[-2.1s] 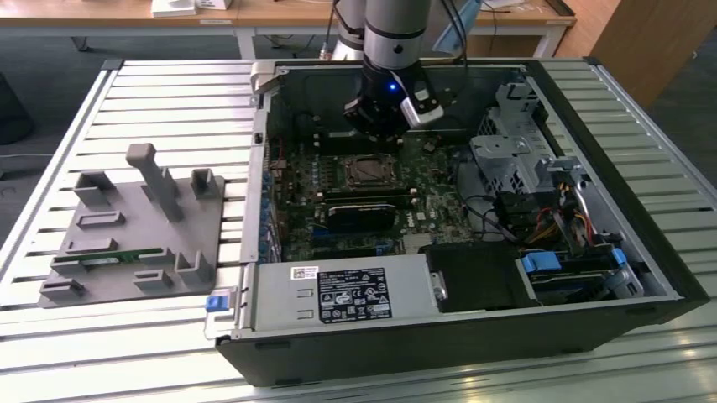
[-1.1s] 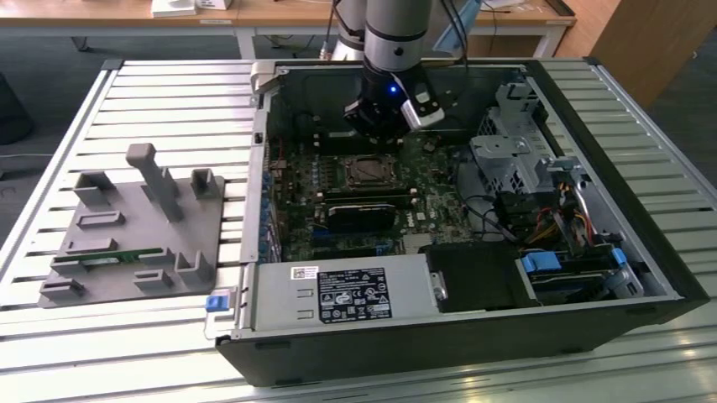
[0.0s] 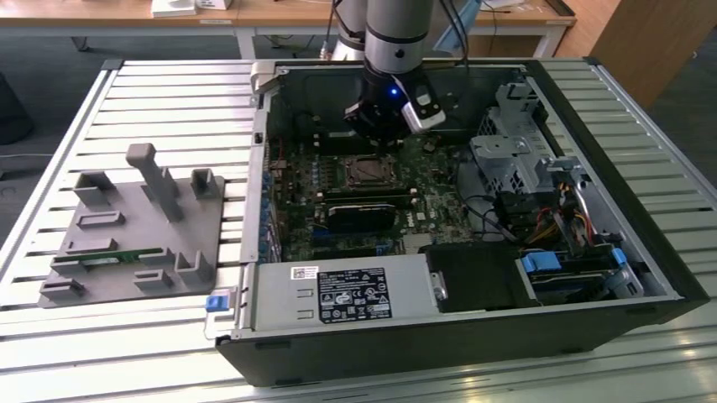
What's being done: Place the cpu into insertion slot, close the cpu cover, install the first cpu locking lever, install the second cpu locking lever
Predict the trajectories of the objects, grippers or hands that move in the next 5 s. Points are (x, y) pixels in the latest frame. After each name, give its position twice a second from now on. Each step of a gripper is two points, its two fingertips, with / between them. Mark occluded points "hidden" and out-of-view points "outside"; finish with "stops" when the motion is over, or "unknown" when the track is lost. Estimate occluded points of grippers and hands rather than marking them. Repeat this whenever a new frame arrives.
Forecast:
gripper: (380, 160)/(380, 160) (381, 156)/(380, 156) (382, 148)/(381, 148) (382, 145)/(382, 145) (384, 151)/(383, 151) (386, 158)/(385, 158) (385, 161)/(385, 161) (385, 163)/(385, 163) (386, 169)/(386, 169) (386, 173)/(386, 173) (380, 175)/(379, 175)

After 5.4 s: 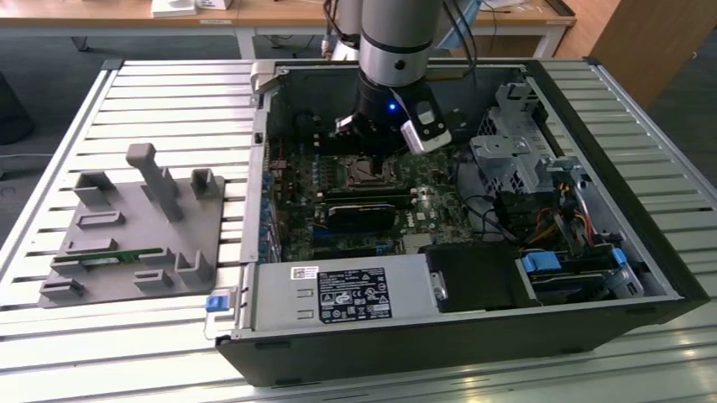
gripper: (376, 177)/(375, 177) (370, 180)/(369, 180) (366, 182)/(365, 182) (365, 186)/(365, 186) (364, 189)/(364, 189) (362, 190)/(362, 190) stops

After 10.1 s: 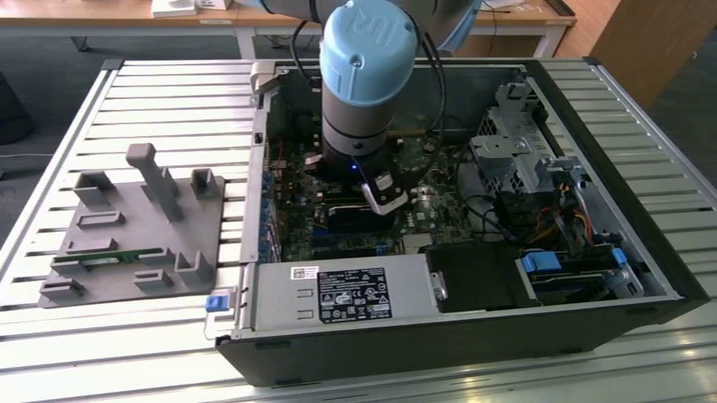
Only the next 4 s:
gripper: (346, 194)/(346, 194) (345, 193)/(345, 193) (344, 192)/(344, 192) (344, 192)/(344, 192) (344, 190)/(344, 190) (344, 187)/(344, 187) (344, 182)/(344, 182) (344, 175)/(344, 175) (344, 173)/(344, 173)

